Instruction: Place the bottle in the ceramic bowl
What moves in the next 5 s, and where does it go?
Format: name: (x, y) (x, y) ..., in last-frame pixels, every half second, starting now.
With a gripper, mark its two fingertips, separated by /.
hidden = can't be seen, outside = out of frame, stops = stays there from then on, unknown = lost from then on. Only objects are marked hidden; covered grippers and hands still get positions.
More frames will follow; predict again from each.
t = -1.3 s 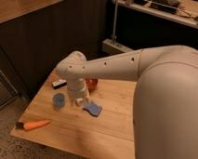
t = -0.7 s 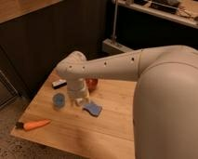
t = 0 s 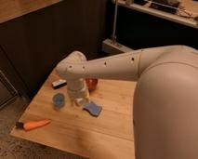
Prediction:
robot's right gripper: (70, 104)/(89, 102) (70, 104)/(89, 102) (70, 104)/(89, 102) (69, 100)/(88, 98) (69, 86)/(86, 82) (68, 86)/(84, 82) (68, 92)/(83, 85) (66, 95)/(80, 88) (69, 95)/(82, 88) (68, 96)/(81, 89) (67, 95)/(80, 88)

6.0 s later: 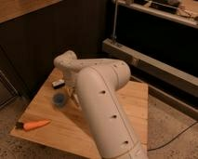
robot's right gripper: (67, 95)/(80, 88) (67, 95)/(80, 88) (72, 89)/(75, 88) (73, 80)/(74, 80) (76, 75)/(78, 75) (80, 71)/(81, 70) (84, 66)/(85, 65) (90, 65)/(91, 65) (91, 66)/(92, 66) (91, 68)/(92, 68) (89, 70)/(93, 68)

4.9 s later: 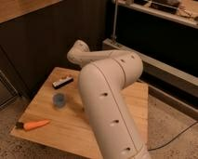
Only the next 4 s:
robot's right gripper: (90, 69)/(92, 68) (85, 72)/(96, 68) (82, 74)/(98, 67) (81, 74)/(97, 68) (80, 73)/(97, 67) (83, 69)/(101, 64) (88, 69)/(107, 66) (86, 71)/(107, 73) (86, 71)/(107, 73)

